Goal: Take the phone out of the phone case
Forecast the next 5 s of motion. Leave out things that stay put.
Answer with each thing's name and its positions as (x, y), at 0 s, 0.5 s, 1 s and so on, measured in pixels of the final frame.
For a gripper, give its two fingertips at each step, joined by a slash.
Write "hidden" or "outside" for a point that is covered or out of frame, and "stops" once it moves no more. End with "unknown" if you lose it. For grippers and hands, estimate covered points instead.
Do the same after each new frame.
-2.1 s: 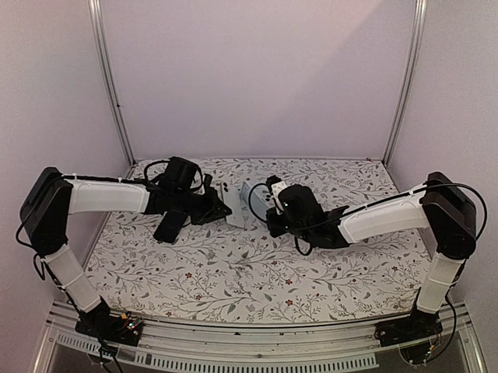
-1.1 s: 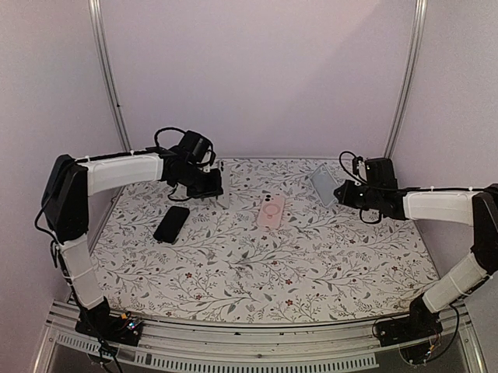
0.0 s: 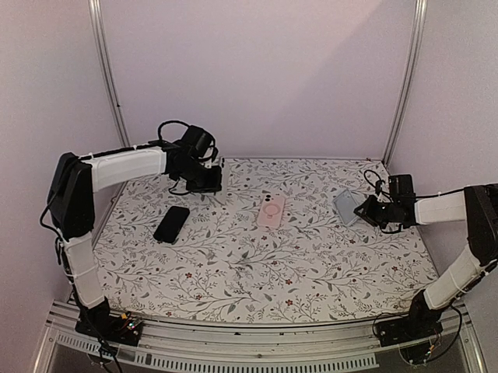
white phone with black screen: (222, 181) (224, 182) (221, 179) (206, 177) (186, 181) (184, 186) stops
robot's left gripper: (217, 189)/(219, 189) (219, 191)/(221, 191) (218, 189)/(219, 189) (199, 181)/(201, 181) (182, 184)/(183, 184) (183, 187)/(187, 189) (185, 189)/(193, 191) (190, 186)/(203, 187) (195, 189)/(208, 187) (194, 187)/(207, 185) (195, 184)/(207, 182)
robot's right gripper: (355, 210)/(359, 213) (355, 213)/(366, 220) (355, 211)/(377, 222) (353, 204)/(376, 213) (347, 199)/(371, 208) (343, 200)/(367, 209) (339, 202)/(363, 210) (315, 201)/(341, 206) (276, 207)/(304, 209) (254, 213)/(282, 212) (257, 218)/(285, 214)

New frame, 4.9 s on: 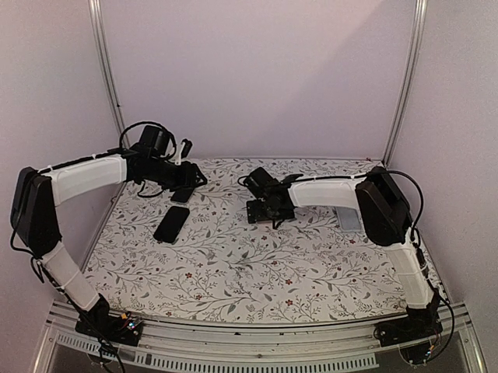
phone in pink case: (271, 211) (271, 211) (273, 211) (274, 212) (272, 213) (262, 219) (253, 223) (249, 226) stops
robot's left gripper: (194, 185)/(207, 182) (195, 185)/(208, 183) (197, 185)/(209, 182) (202, 188)/(213, 184) (212, 207)/(221, 200) (227, 221)/(235, 212) (230, 224)/(238, 214) (234, 225)/(240, 215) (239, 220)/(241, 217) (238, 221)/(239, 218) (237, 212)/(238, 209)
robot's right gripper: (254, 215)/(282, 213) (259, 220)/(288, 218) (272, 223)/(301, 222) (271, 221)/(295, 219) (270, 222)/(292, 219) (257, 232)/(279, 227) (249, 234)/(271, 229) (244, 236)/(266, 231) (243, 237)/(265, 232) (229, 229)/(257, 217) (239, 238)/(263, 223)

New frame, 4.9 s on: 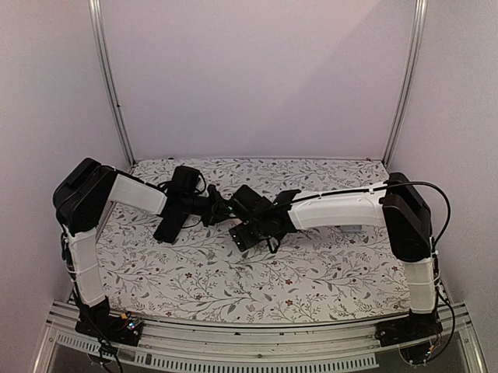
phone in pink case: (246, 228) (244, 225) (245, 223) (251, 219) (256, 210) (250, 199) (244, 191) (242, 187) (242, 182) (241, 179) (242, 177)
robot's left gripper: (237, 213)/(238, 211) (236, 210)/(237, 208) (237, 212)/(239, 209) (229, 206)/(239, 189) (224, 202)/(234, 186) (224, 209)/(230, 194) (230, 192)/(230, 178) (232, 181)/(232, 179) (231, 179)/(231, 177) (230, 176)/(230, 173) (231, 175)/(230, 172)
robot's right gripper: (238, 239)/(263, 224) (242, 230)/(260, 218) (250, 228)/(258, 222) (259, 216)/(261, 215) (266, 211)/(269, 211) (262, 195)/(264, 195) (255, 188)/(256, 189) (256, 186)/(258, 188) (258, 178)/(266, 188) (260, 182)/(267, 192) (259, 181)/(265, 190)

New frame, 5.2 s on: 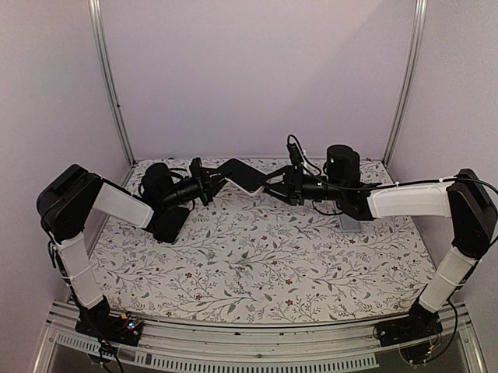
phone in pink case: (242, 176) (243, 176) (245, 174) (242, 172) (242, 170) (241, 168) (240, 166) (239, 157) stops
robot's left gripper: (231, 174)/(230, 171) (231, 173)/(231, 171) (232, 172)/(232, 170) (230, 170)/(229, 168) (229, 168)/(228, 166) (228, 167)/(227, 164) (227, 165)/(226, 163) (226, 155)/(225, 153) stops
robot's right gripper: (260, 181)/(265, 190) (261, 184)/(265, 189) (260, 186)/(263, 190) (260, 184)/(263, 187) (261, 182)/(264, 186) (261, 181)/(265, 185) (254, 183)/(258, 187) (259, 203)/(265, 208) (253, 199)/(260, 203) (253, 177)/(260, 181) (254, 175)/(261, 179)

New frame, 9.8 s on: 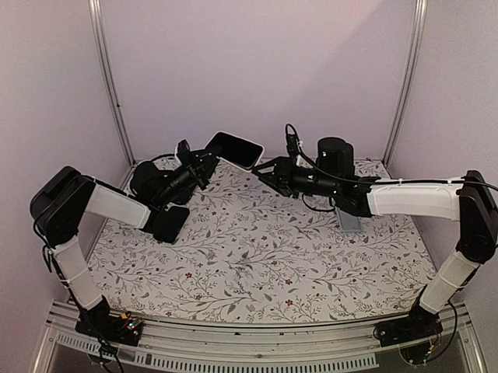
phone in pink case: (234, 151) (233, 144) (234, 141) (236, 144) (245, 148) (259, 158) (255, 179) (253, 201) (254, 214) (254, 219) (252, 222)
robot's left gripper: (222, 151)/(221, 149) (221, 145)/(220, 142) (223, 144)/(221, 142) (224, 146)/(223, 143) (244, 177)/(242, 163) (238, 186)/(243, 173) (240, 172)/(258, 163) (245, 195)/(265, 188) (246, 204)/(266, 196) (245, 209)/(264, 200) (238, 211)/(258, 202)
robot's right gripper: (255, 169)/(262, 176) (253, 161)/(258, 167) (251, 156)/(256, 162) (253, 156)/(254, 157) (270, 157)/(271, 158) (280, 168)/(282, 169) (273, 174)/(275, 175) (268, 200)/(271, 200) (267, 198)/(270, 198) (268, 204)/(271, 203) (265, 203)/(268, 202)

